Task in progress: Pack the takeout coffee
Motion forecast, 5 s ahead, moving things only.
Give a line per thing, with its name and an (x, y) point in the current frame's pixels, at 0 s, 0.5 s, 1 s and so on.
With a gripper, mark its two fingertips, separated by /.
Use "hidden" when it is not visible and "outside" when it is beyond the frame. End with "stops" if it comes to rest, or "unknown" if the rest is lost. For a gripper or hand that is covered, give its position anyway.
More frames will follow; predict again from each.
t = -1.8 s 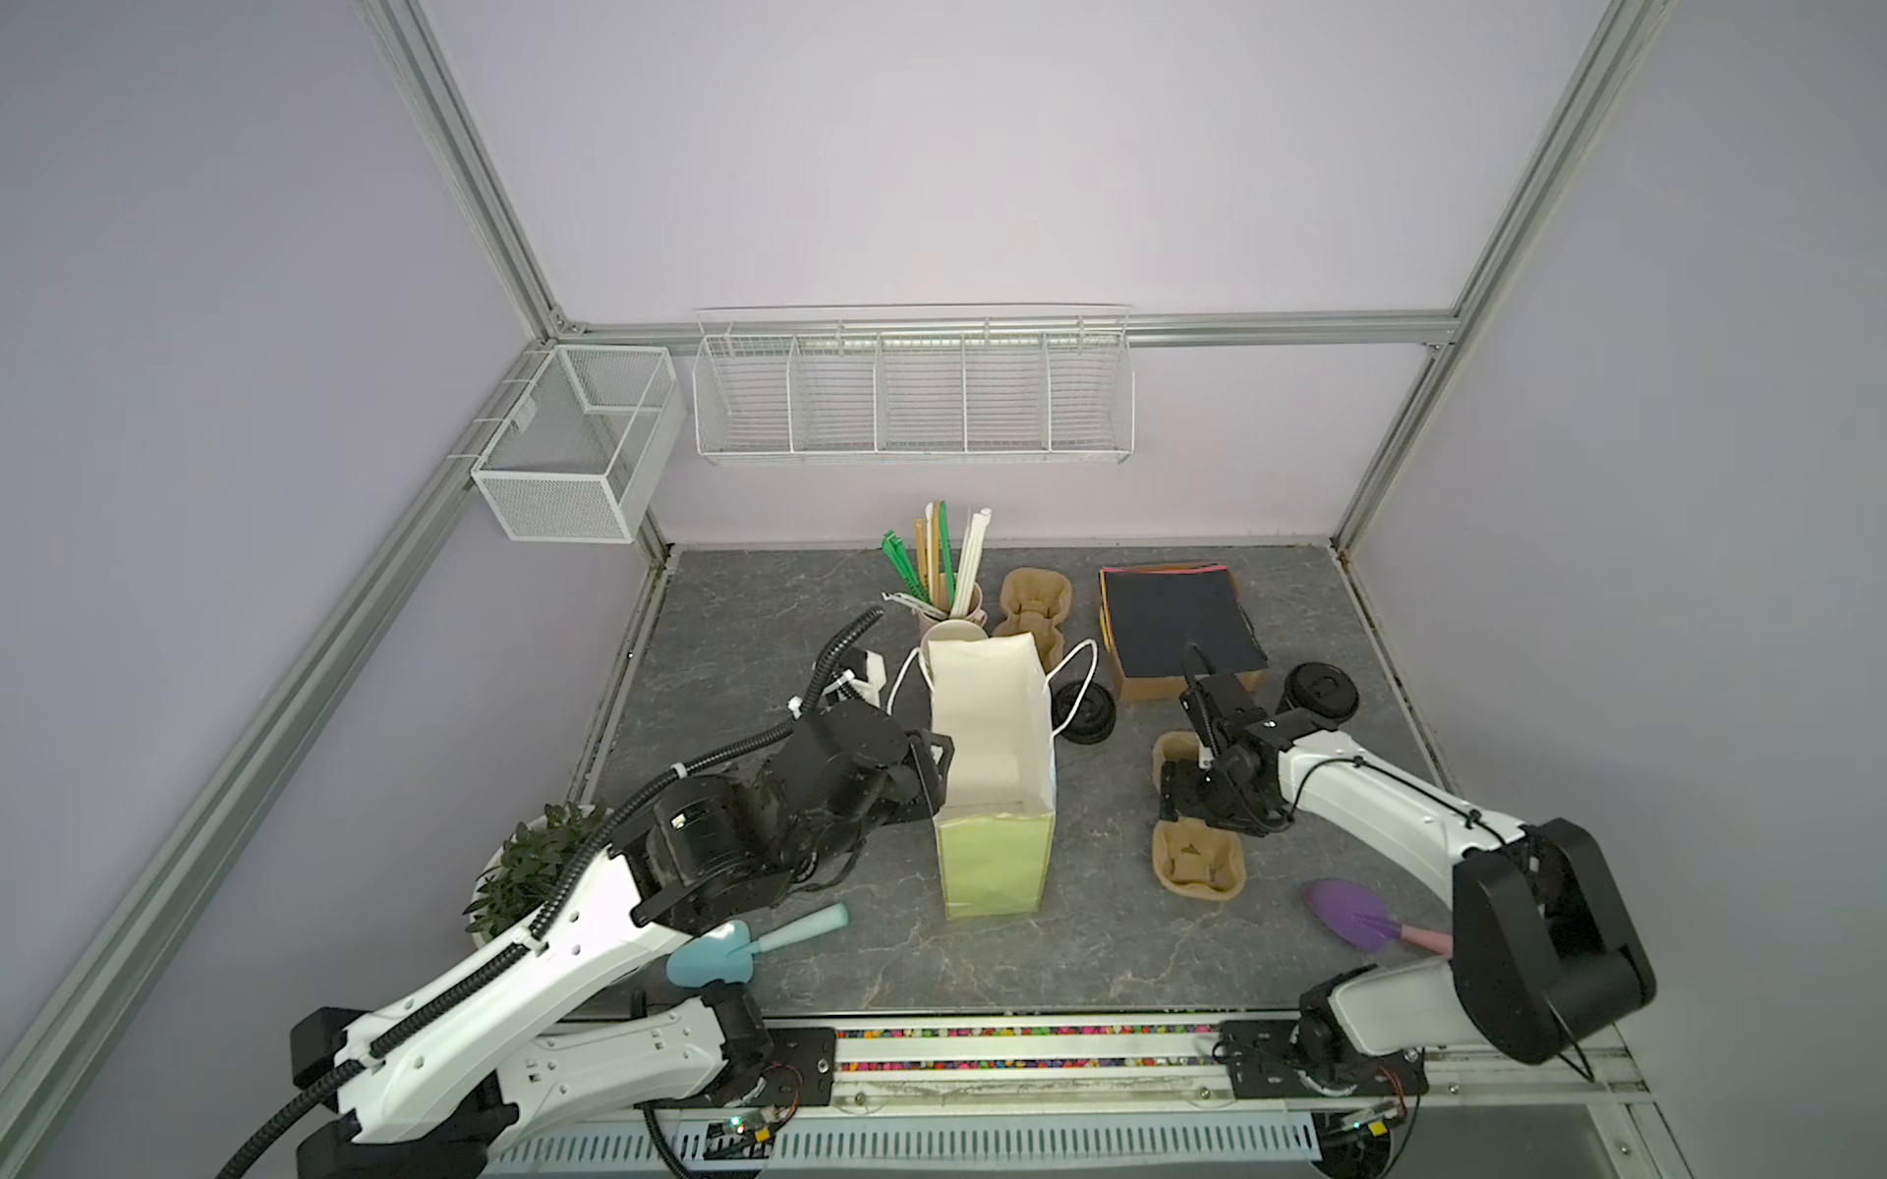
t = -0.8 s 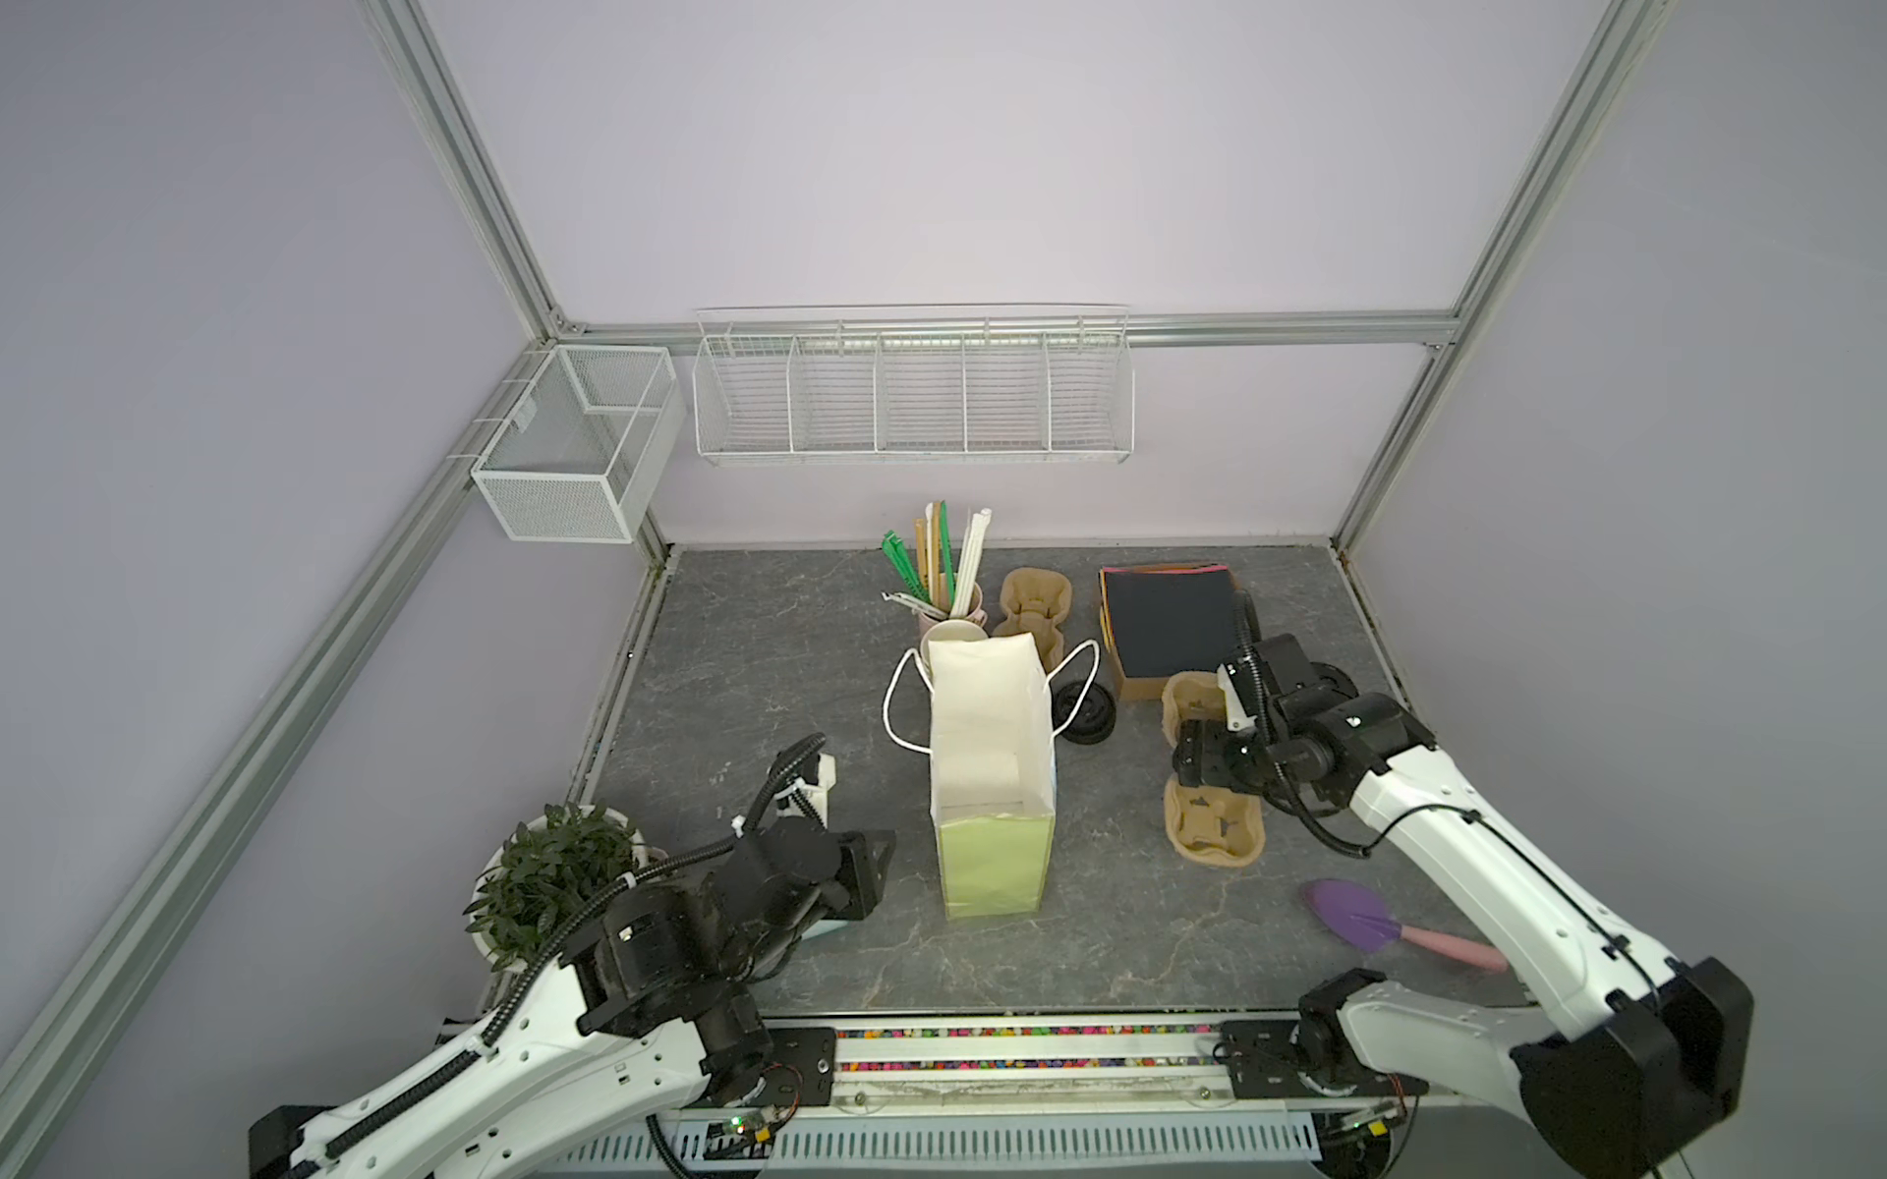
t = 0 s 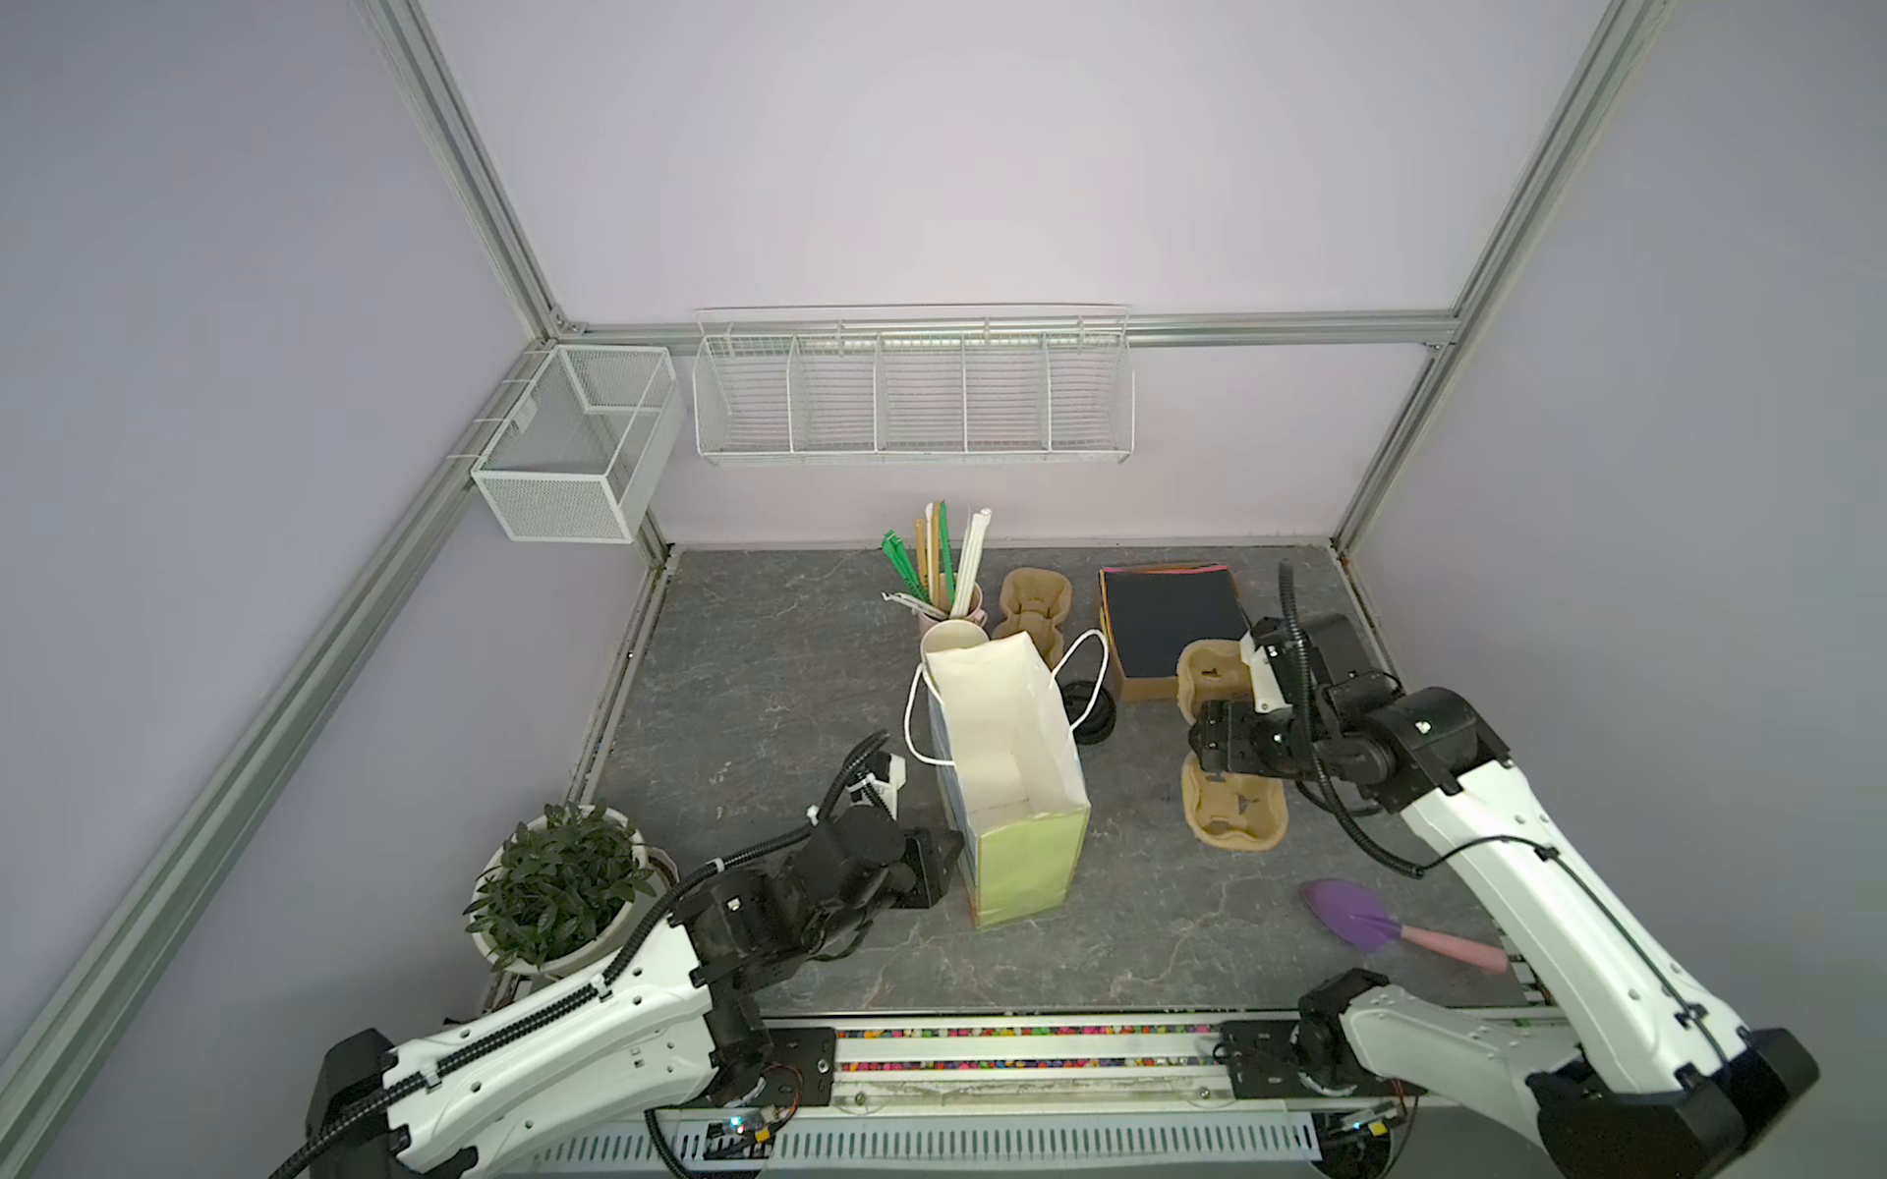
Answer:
green and white paper bag: (1008, 778) (1017, 779) (1026, 781) (1029, 781) (1029, 781) (1029, 781) (1029, 781) (1032, 786) (1036, 790) (1042, 796) (1049, 802)
brown pulp cup carrier: (1230, 746) (1215, 714) (1200, 682) (1134, 668) (1049, 674) (1028, 694) (1026, 713) (1033, 725) (1040, 736) (1047, 752) (1051, 769)
robot's left gripper: (927, 842)/(959, 840) (956, 830)/(988, 829) (866, 760)/(905, 759) (794, 725)/(838, 722) (768, 726)/(814, 722) stops
robot's right gripper: (1191, 738)/(1258, 743) (1205, 720)/(1274, 723) (1184, 681)/(1251, 674) (1100, 676)/(1164, 652) (1004, 683)/(1068, 650) (984, 702)/(1046, 668) (989, 719)/(1049, 685) (995, 736)/(1054, 701) (1005, 746)/(1063, 712) (1013, 765)/(1068, 728) (1020, 780)/(1075, 743)

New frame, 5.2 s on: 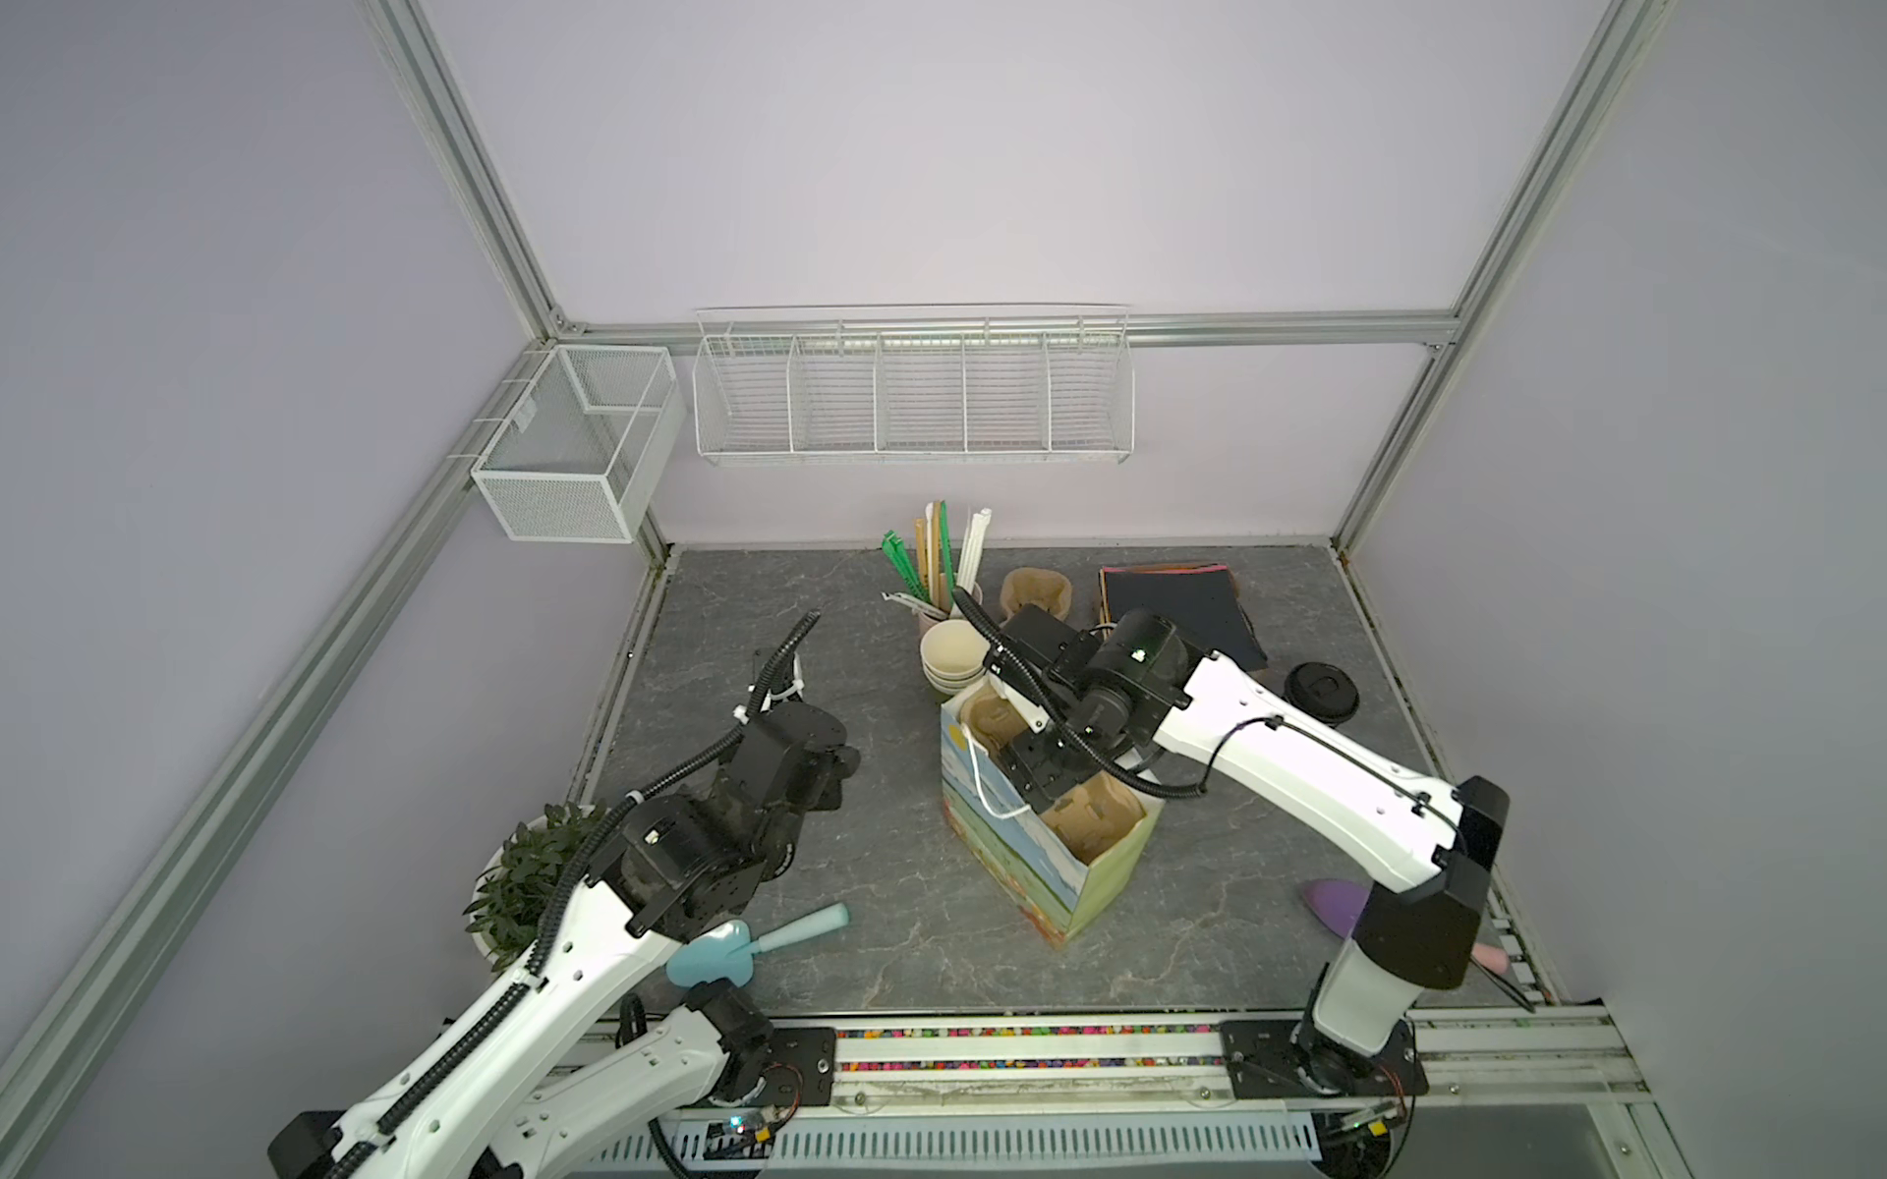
brown pulp cup carrier: (1053, 775) (1056, 790) (1058, 799) (1061, 808) stops
robot's right gripper: (1022, 789)/(1076, 751) (1023, 807)/(1075, 769) (1023, 825)/(1073, 787) (1023, 839)/(1072, 802) (1026, 846)/(1075, 811) (1022, 848)/(1076, 810) (1017, 850)/(1080, 806) (1011, 836)/(1070, 796) (1003, 820)/(1062, 781) stops

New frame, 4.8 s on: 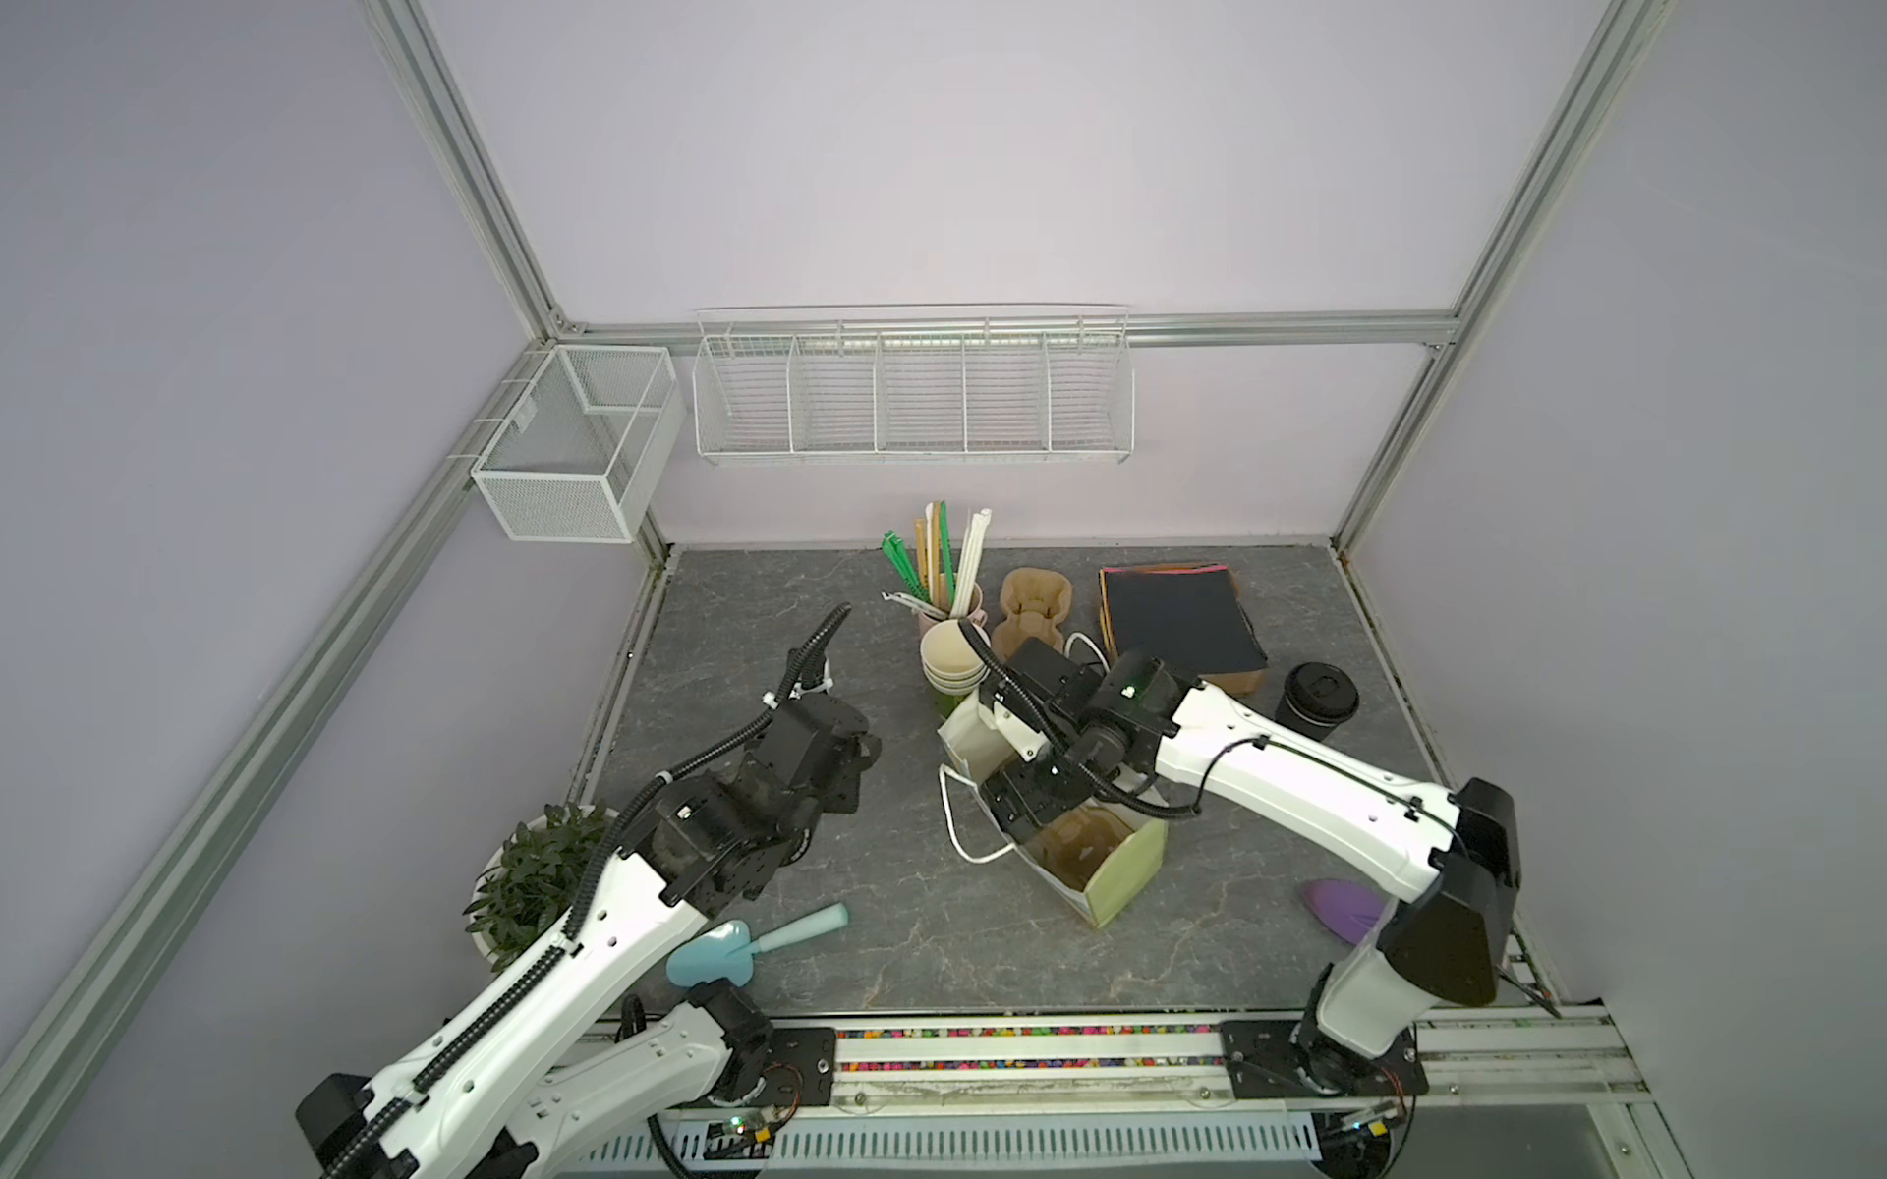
green and white paper bag: (1056, 802) (1060, 800) (1065, 799) (1066, 805) (1066, 813) (1072, 811) (1070, 812) (1071, 811) (1082, 800) (1094, 780) (1097, 774)
brown pulp cup carrier: (1061, 819) (1065, 818) (1069, 817) (1067, 824) (1062, 833) (1064, 829) (1063, 827) (1066, 821) (1081, 808) (1103, 783) (1102, 778)
robot's left gripper: (800, 740)/(843, 742) (853, 732)/(893, 732) (953, 748)/(985, 750) (982, 753)/(985, 753) (980, 737)/(982, 737) (974, 747)/(976, 747) stops
robot's right gripper: (998, 823)/(1057, 783) (1006, 819)/(1066, 781) (1012, 816)/(1071, 780) (1014, 813)/(1074, 777) (1016, 816)/(1072, 781) (1017, 813)/(1073, 777) (1006, 823)/(1052, 781) (1009, 817)/(1050, 767) (1006, 802)/(1046, 751) (992, 798)/(1020, 757) (985, 776)/(987, 751)

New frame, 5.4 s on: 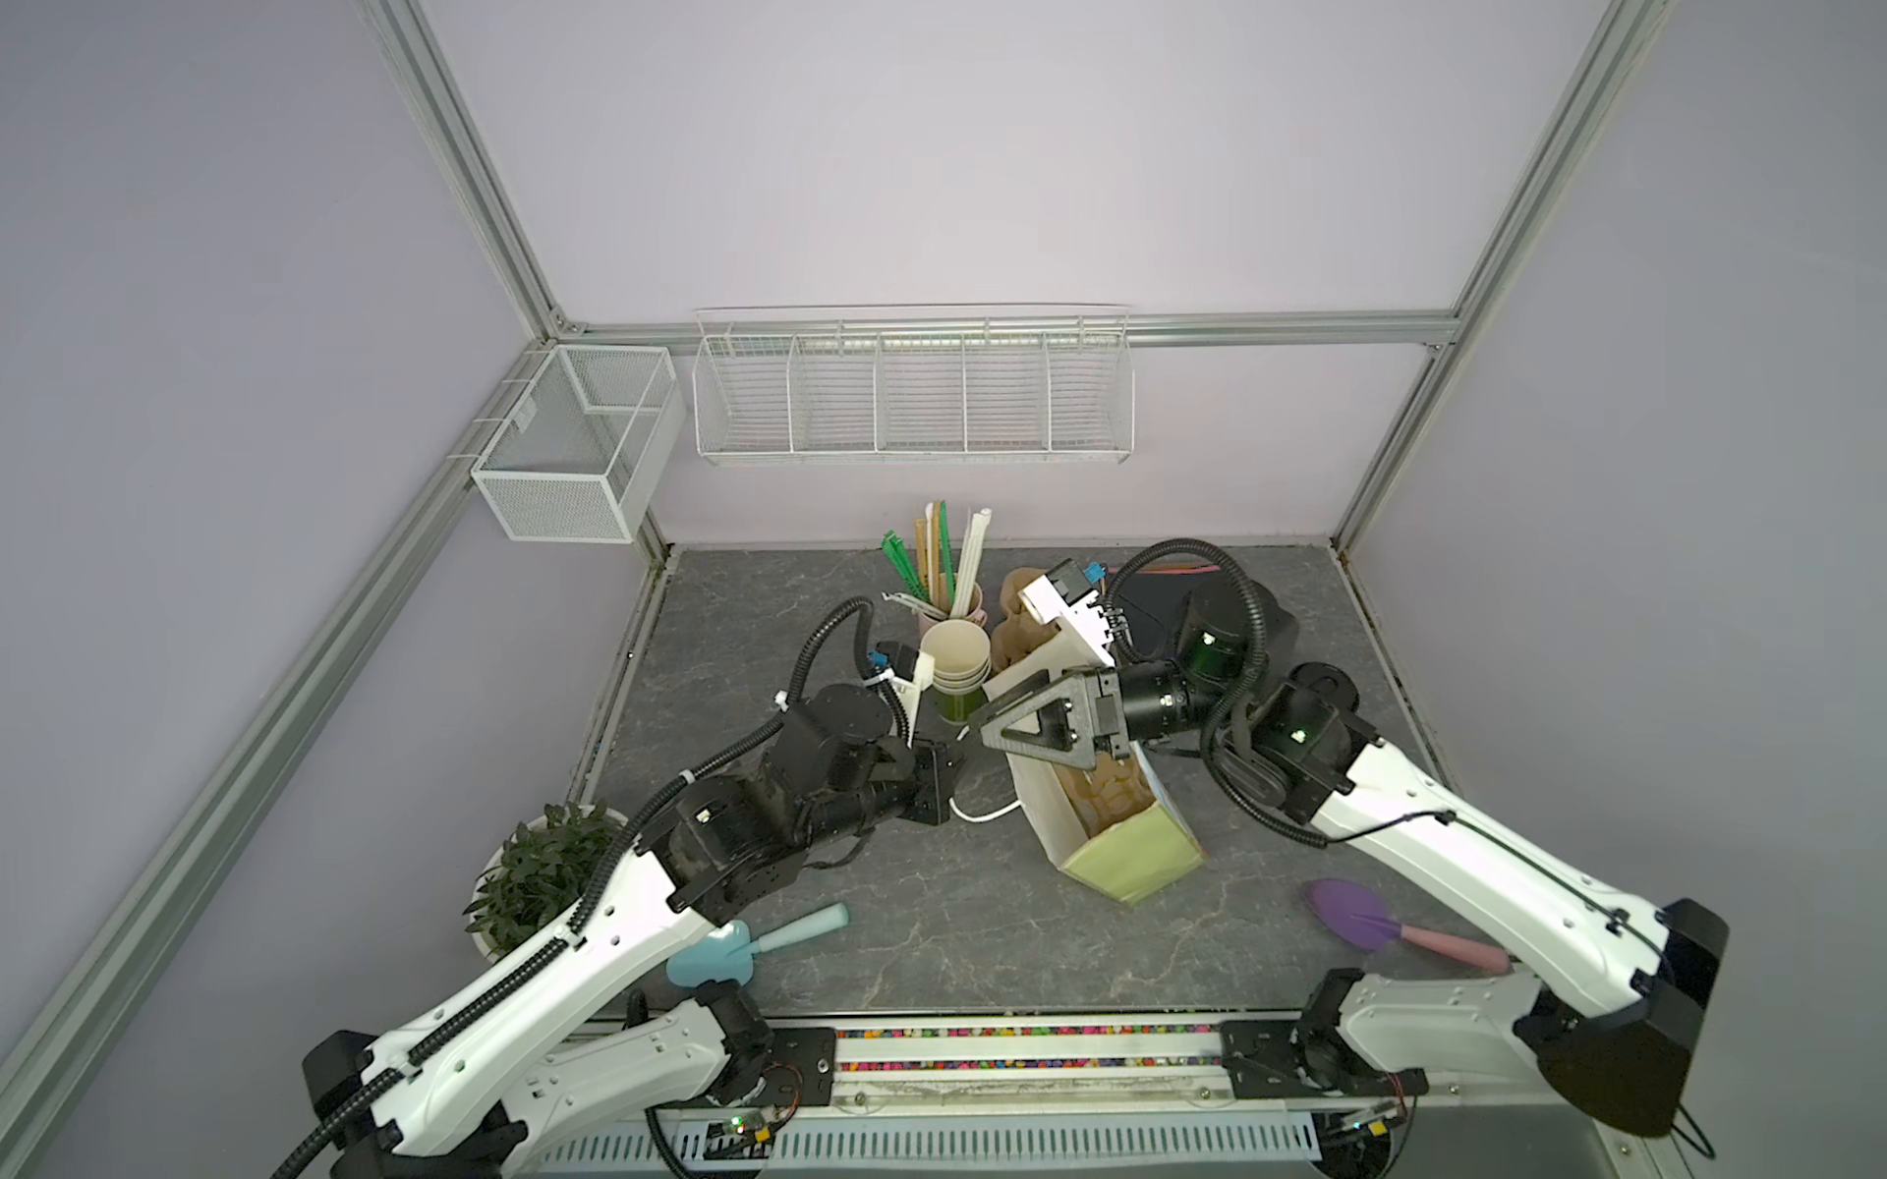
robot's left gripper: (970, 752)/(973, 752) (979, 748)/(981, 748) (984, 739)/(986, 739) (984, 736)/(986, 736) (986, 732)/(989, 733) (983, 733)/(985, 733) (979, 730)/(981, 730) (972, 740)/(974, 740) (971, 752)/(974, 753) (993, 752)/(995, 752) (1013, 733)/(1015, 733)
robot's right gripper: (981, 738)/(970, 728) (1047, 663)/(1056, 640) (1077, 664)/(1143, 641) (1105, 645)/(1180, 620) (1124, 652)/(1205, 626) (1168, 657)/(1199, 651) (1201, 659)/(1210, 658) (1197, 691)/(1201, 691) (1188, 716)/(1192, 717) (1182, 722)/(1186, 723) (1180, 699)/(1210, 702)

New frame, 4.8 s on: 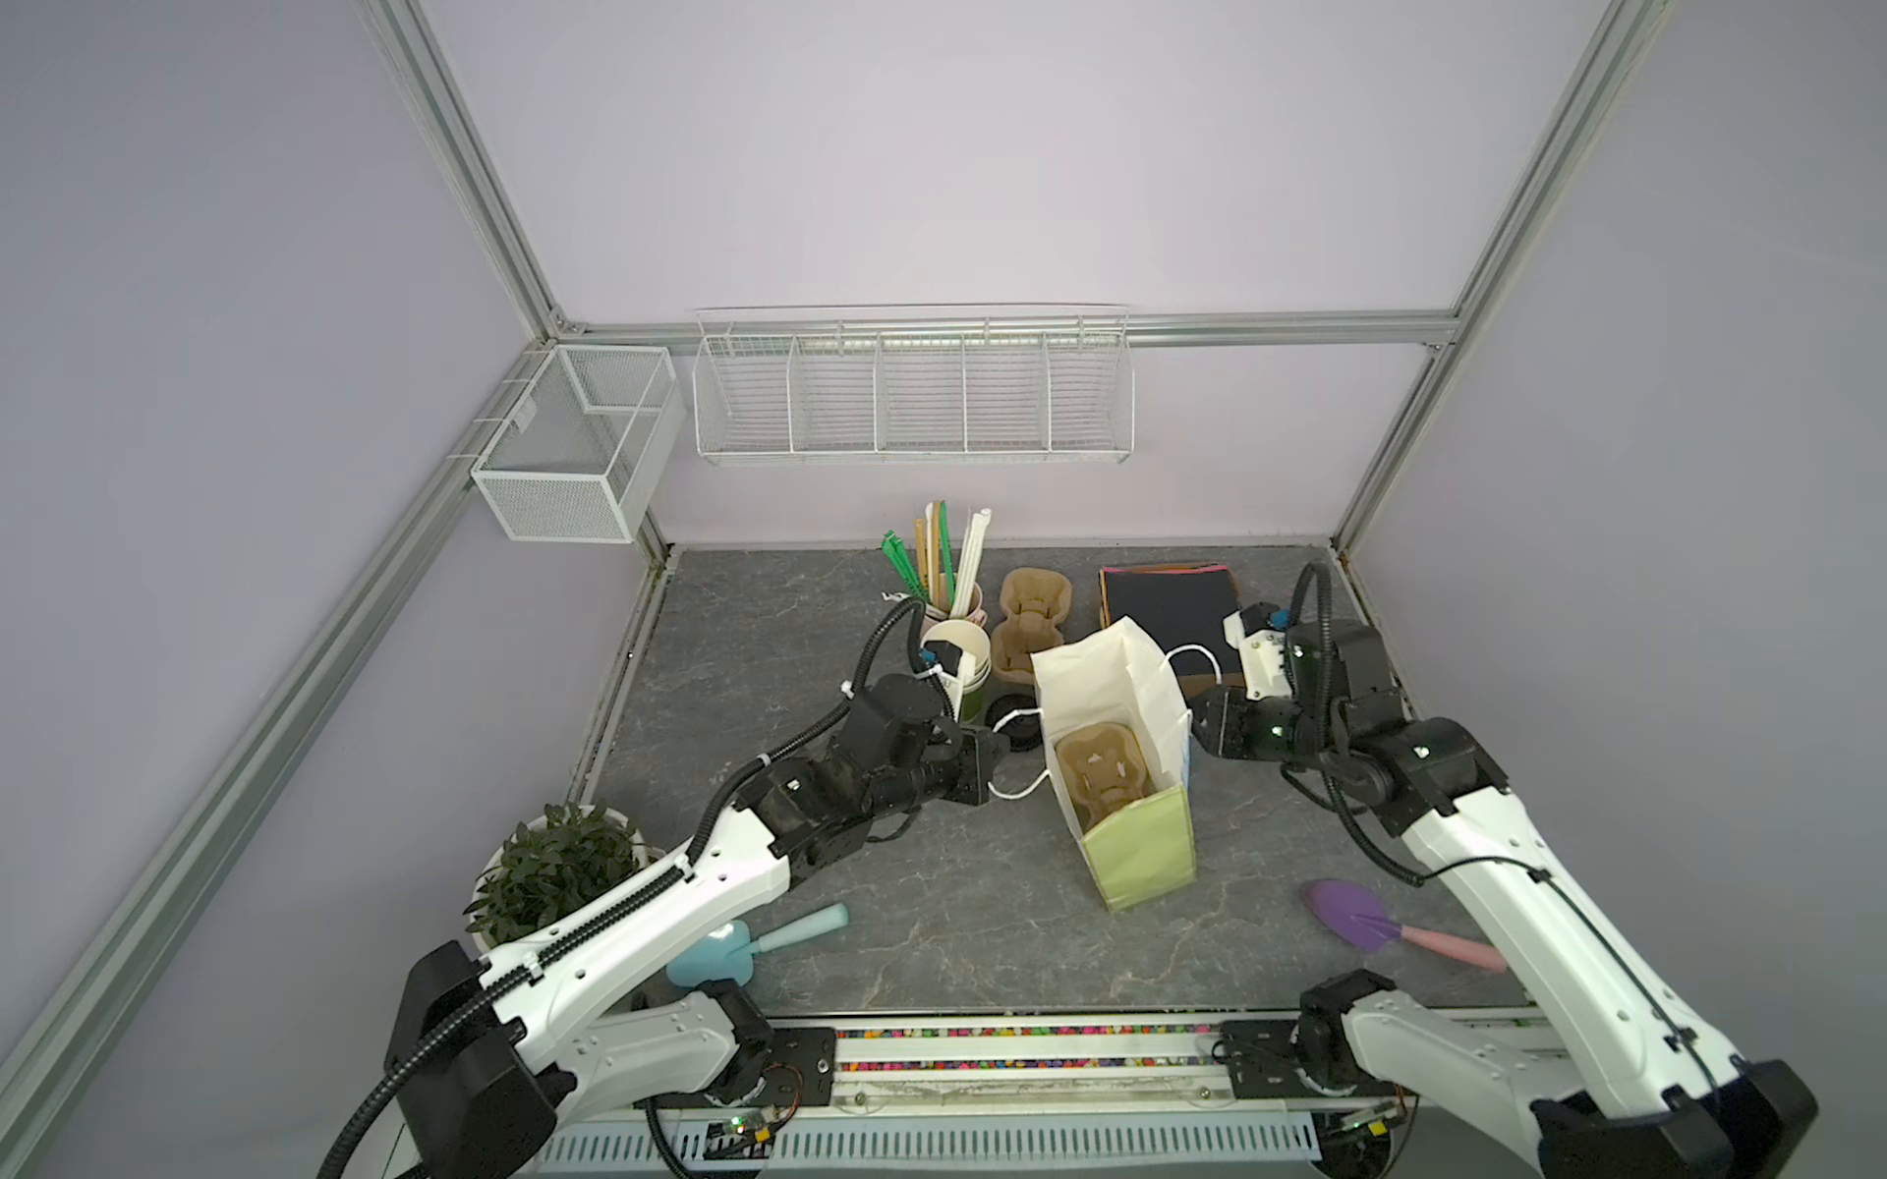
green and white paper bag: (1114, 763) (1150, 766) stops
robot's left gripper: (1004, 744)/(1006, 744) (1029, 701)/(1031, 702) (1047, 701)/(1049, 701) (1025, 672)/(1069, 677) (924, 637)/(996, 649) (860, 670)/(942, 676) (841, 671)/(928, 675) stops
robot's right gripper: (1177, 711)/(1194, 712) (1194, 689)/(1246, 694) (1254, 658)/(1333, 673) (1342, 655)/(1429, 687) (1354, 652)/(1436, 695) (1321, 652)/(1394, 690) (1299, 658)/(1368, 689) (1295, 663)/(1366, 694) stops

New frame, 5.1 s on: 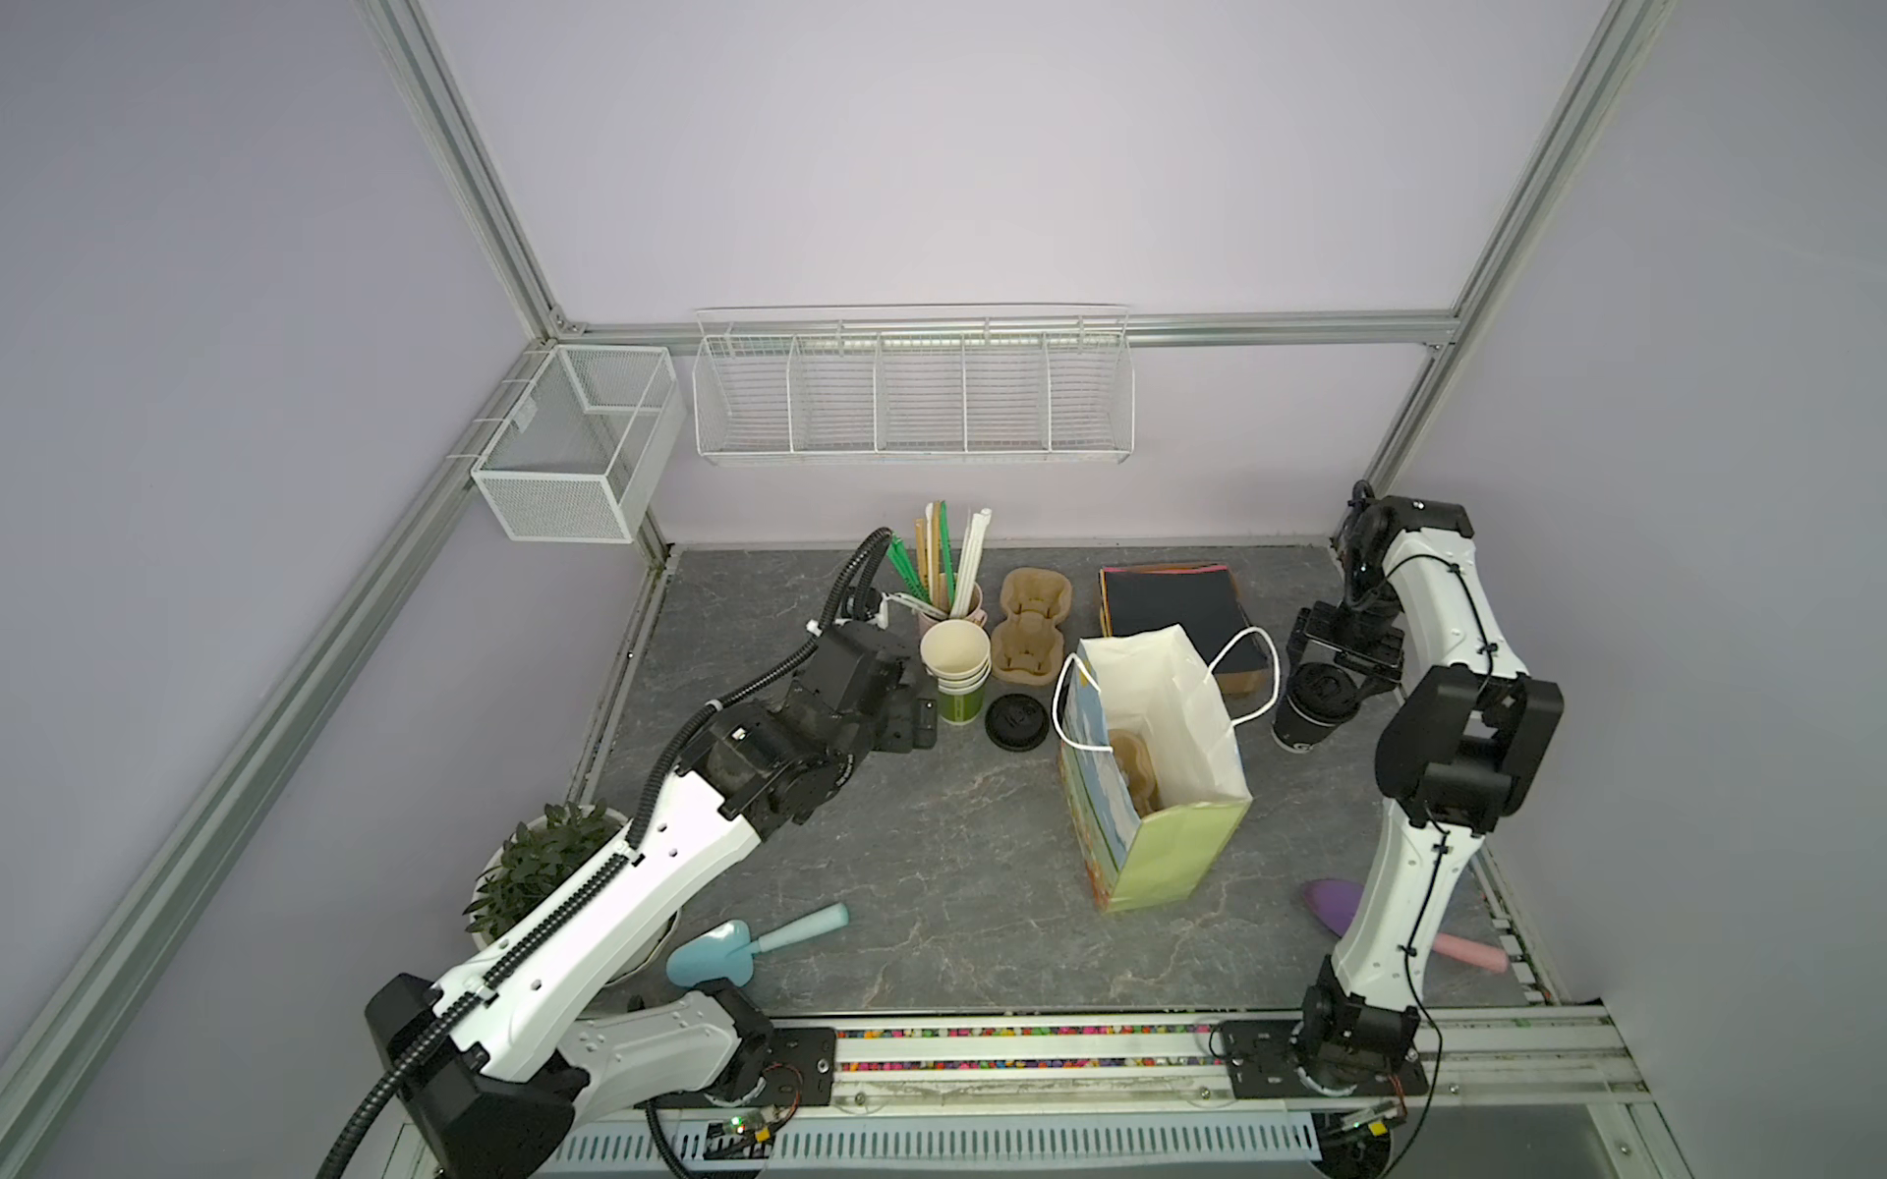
black lidded coffee cup: (1315, 704) (1315, 704) (1315, 704) (1315, 704) (1315, 704) (1315, 705) (1318, 707) (1297, 731) (1277, 784) (1268, 802) (1268, 802)
robot's right gripper: (1294, 674)/(1357, 698) (1298, 667)/(1361, 693) (1303, 671)/(1365, 698) (1298, 668)/(1362, 696) (1301, 668)/(1366, 695) (1300, 673)/(1362, 698) (1298, 677)/(1355, 699) (1277, 701)/(1336, 721) (1252, 762)/(1315, 777) (1239, 774)/(1303, 789) (1238, 774)/(1302, 790)

